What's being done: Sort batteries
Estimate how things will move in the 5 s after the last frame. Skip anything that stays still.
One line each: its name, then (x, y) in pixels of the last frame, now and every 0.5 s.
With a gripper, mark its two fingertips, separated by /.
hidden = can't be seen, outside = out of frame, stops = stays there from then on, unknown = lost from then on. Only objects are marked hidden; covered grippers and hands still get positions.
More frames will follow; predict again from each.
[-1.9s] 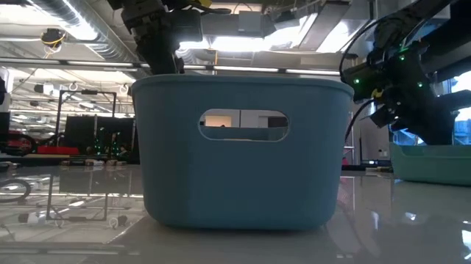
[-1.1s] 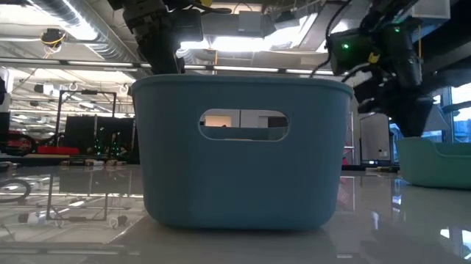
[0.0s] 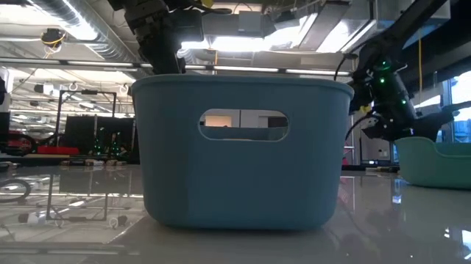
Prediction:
robot's left gripper: (182, 96)/(179, 91) (185, 95)/(182, 89) (185, 94)/(182, 89) (191, 92)/(188, 87) stops
robot's right gripper: (432, 162)/(415, 161) (441, 163)/(424, 163) (452, 170)/(432, 170) (449, 165)/(428, 164) (447, 167)/(426, 166) (445, 169)/(423, 166) (443, 167)/(420, 164) (437, 168)/(413, 165) (441, 169)/(414, 166) (447, 165)/(421, 165) (448, 172)/(425, 171)

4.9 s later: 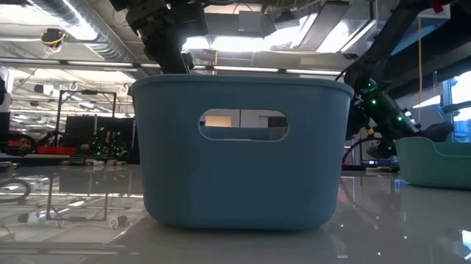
robot's right gripper: (449, 171)/(426, 171) (439, 167)/(418, 167) (438, 168)/(419, 168) (432, 173)/(415, 171) (440, 175)/(419, 175) (421, 177)/(415, 176) (392, 173)/(389, 173) (359, 125)/(358, 126) (433, 119)/(429, 122) (464, 152)/(459, 154) (470, 134)/(455, 143)

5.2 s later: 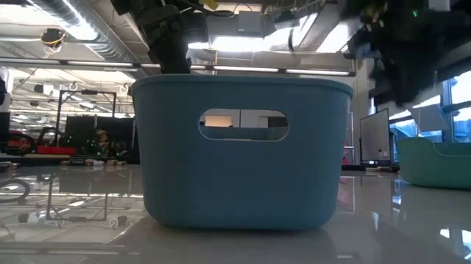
robot's left gripper: (192, 95)/(191, 90) (192, 94)/(190, 89) (185, 95)/(183, 90) (182, 95)/(179, 89) (179, 96)/(176, 91) (180, 96)/(177, 90) (180, 96)/(177, 90) (190, 90)/(188, 84) (184, 99)/(183, 94) (175, 107)/(174, 103) (158, 133)/(157, 130)
robot's right gripper: (410, 102)/(401, 108) (363, 113)/(371, 114) (374, 145)/(385, 145) (388, 160)/(401, 160) (394, 169)/(408, 170) (399, 178)/(408, 179) (389, 173)/(390, 174) (313, 123)/(314, 124) (263, 105)/(264, 106) (236, 138)/(237, 139) (236, 145)/(239, 146)

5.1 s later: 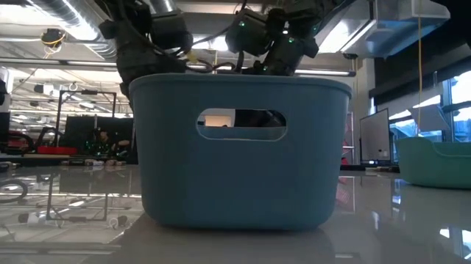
robot's left gripper: (154, 134)/(153, 131) (150, 134)/(149, 130) (135, 134)/(131, 130) (135, 135)/(132, 132) (121, 126)/(126, 126) (115, 147)/(123, 147) (109, 156)/(117, 157) (107, 159)/(114, 161) (112, 162)/(120, 163) (116, 163)/(119, 163) (125, 159)/(127, 159)
robot's right gripper: (235, 144)/(239, 146) (226, 134)/(236, 140) (260, 145)/(270, 146) (251, 120)/(260, 124) (269, 85)/(277, 89) (292, 97)/(301, 101) (301, 109)/(309, 112) (301, 109)/(310, 112) stops

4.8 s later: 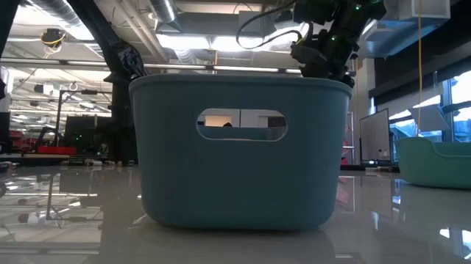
small battery: (124, 164) hidden hidden (249, 28) (249, 28) (249, 27) hidden (468, 130) hidden hidden hidden
robot's left gripper: (122, 164)/(124, 164) (145, 143)/(147, 142) (227, 74)/(227, 71) (249, 32)/(248, 29) (249, 33)/(248, 29) (249, 35)/(248, 30) (233, 74)/(232, 65) (212, 103)/(212, 94) stops
robot's right gripper: (302, 108)/(310, 111) (306, 106)/(314, 110) (267, 26)/(272, 41) outside/(260, 10) (249, 13)/(251, 28) (249, 20)/(250, 24) (294, 31)/(294, 35) (423, 81)/(423, 83) outside outside outside

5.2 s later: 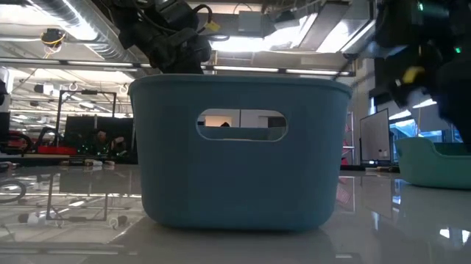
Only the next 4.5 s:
robot's left gripper: (210, 106)/(212, 97) (208, 110)/(213, 103) (172, 131)/(181, 126) (203, 114)/(211, 107) (197, 120)/(204, 114) (186, 131)/(193, 126) (191, 128)/(198, 122) (194, 126)/(202, 120) stops
robot's right gripper: outside (356, 47)/(359, 55) (315, 43)/(317, 55) (350, 104)/(364, 107) (359, 151)/(373, 149) (363, 159)/(375, 157) (365, 160)/(374, 156) (373, 158)/(378, 152) (390, 175)/(392, 169) (385, 178)/(387, 176)

